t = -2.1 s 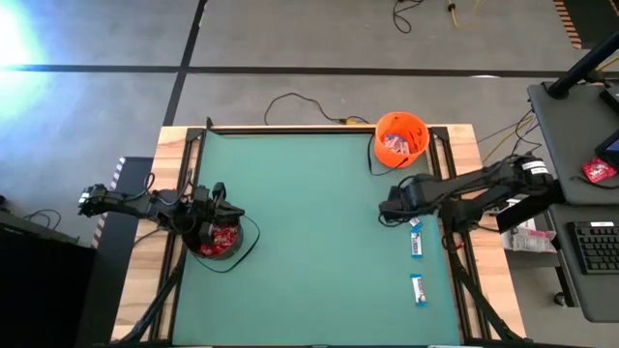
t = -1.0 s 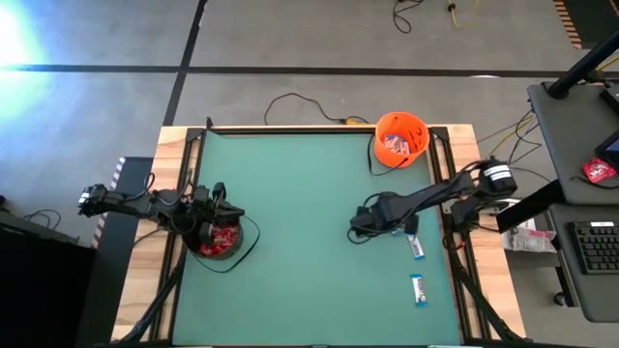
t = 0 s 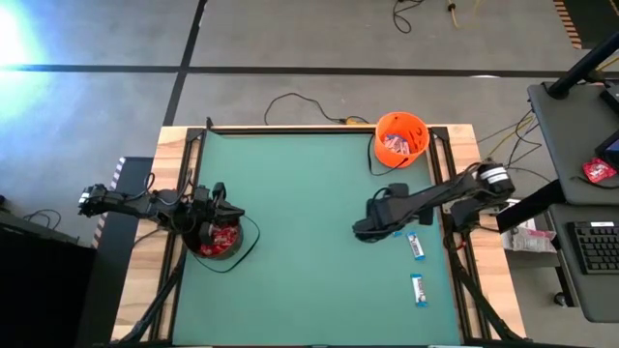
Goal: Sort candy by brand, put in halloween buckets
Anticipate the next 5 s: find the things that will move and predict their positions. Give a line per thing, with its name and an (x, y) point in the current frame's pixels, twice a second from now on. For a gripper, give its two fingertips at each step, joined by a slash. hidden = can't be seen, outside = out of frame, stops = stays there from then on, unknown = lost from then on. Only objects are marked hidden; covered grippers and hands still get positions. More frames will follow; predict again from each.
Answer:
blue and white candy bar: (393, 225) hidden hidden hidden (390, 224) (389, 220) (389, 216) (388, 210) stops
robot's right gripper: (402, 207)/(402, 207) (406, 206)/(407, 206) (394, 211)/(394, 211) (390, 220)/(393, 220) (385, 224)/(396, 220) (383, 222)/(392, 219) (384, 210)/(390, 209) (384, 206)/(392, 204) (388, 208)/(393, 207) (383, 207)/(387, 207) (380, 198)/(380, 198)

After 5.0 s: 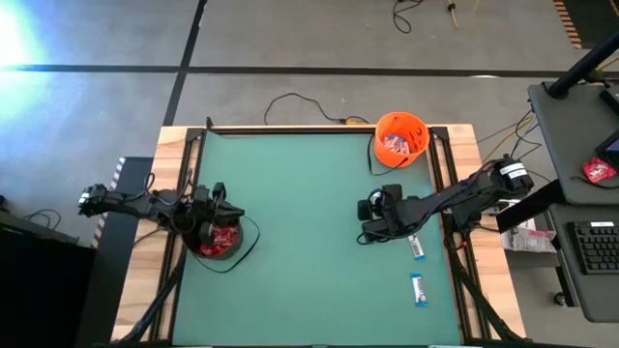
blue and white candy bar: (383, 209) (383, 208) (383, 207) hidden hidden (398, 138) (399, 142) stops
robot's right gripper: (380, 198)/(380, 198) (382, 198)/(383, 198) (386, 192)/(387, 192) (387, 156)/(388, 156) (397, 124)/(397, 124) (399, 122)/(400, 122) (399, 137)/(407, 139) (409, 145)/(420, 148) (407, 206)/(419, 209) (406, 237)/(418, 238) (408, 244)/(419, 244)

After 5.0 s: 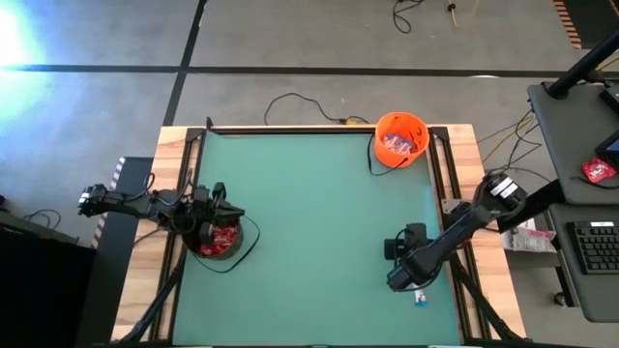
blue and white candy bar: hidden hidden hidden hidden hidden hidden hidden hidden (381, 225) (392, 191) hidden
robot's right gripper: (408, 244)/(419, 244) (405, 243)/(416, 244) (401, 241)/(407, 241) (389, 238)/(394, 238) (380, 233)/(381, 233) (379, 234)/(382, 234) (373, 236)/(384, 236) (377, 235)/(385, 235) (380, 228)/(386, 229) (393, 172)/(399, 173) (405, 120)/(410, 124)

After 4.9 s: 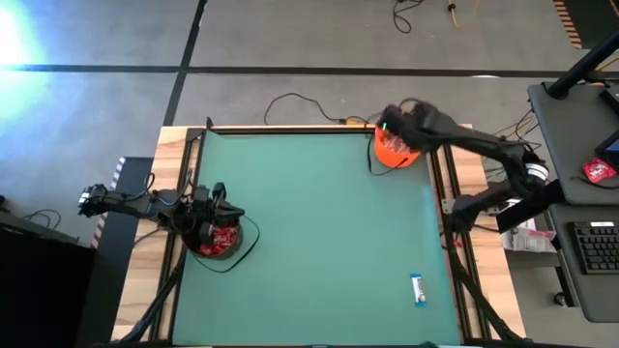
robot's right gripper: (409, 122)/(414, 125) (392, 139)/(396, 141) (387, 133)/(397, 137) (419, 108)/(435, 114) (398, 148)/(414, 151) (407, 209)/(423, 212) (404, 264)/(425, 267) (410, 290)/(433, 288) (410, 283)/(431, 279) (405, 282)/(427, 278) (401, 282)/(423, 278)

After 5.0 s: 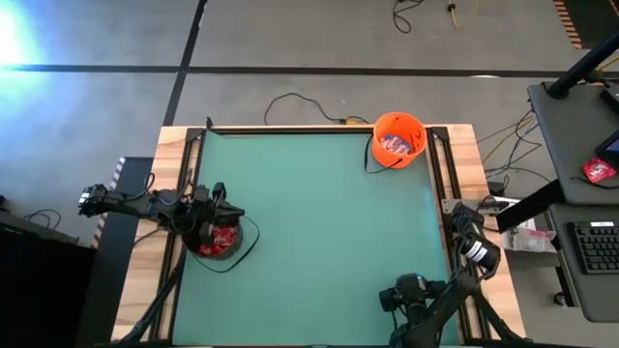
blue and white candy bar: hidden (419, 290) (419, 290) hidden hidden hidden hidden hidden (416, 293) (417, 293) (409, 269)
robot's right gripper: (401, 282)/(423, 278) (404, 284)/(426, 280) (405, 286)/(427, 281) (404, 283)/(426, 277) (393, 258)/(415, 254) (404, 234)/(426, 233) (395, 268)/(416, 265) (401, 294)/(422, 291) (406, 295)/(426, 290) (408, 291)/(420, 287) (406, 280)/(411, 278)

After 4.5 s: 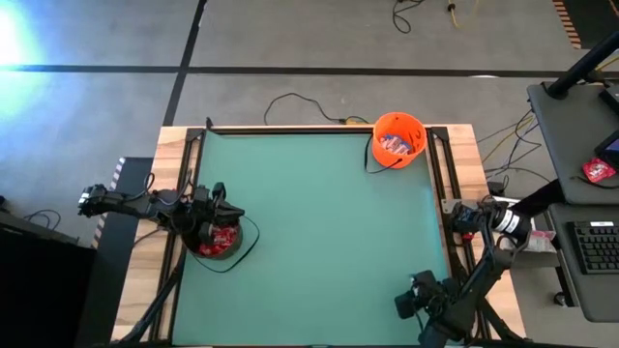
blue and white candy bar: (417, 293) (409, 269) (402, 245) (399, 237) (399, 240) (398, 240) (397, 238) (394, 237) (392, 237) (384, 231) (381, 230)
robot's right gripper: (408, 291)/(420, 287) (406, 280)/(411, 278) (388, 234)/(392, 233) (391, 192)/(391, 192) (390, 226)/(400, 227) (395, 235)/(406, 231) (392, 241)/(402, 235) (390, 241)/(399, 234) (386, 239)/(395, 235) (377, 228)/(386, 225) (377, 235)/(386, 230)

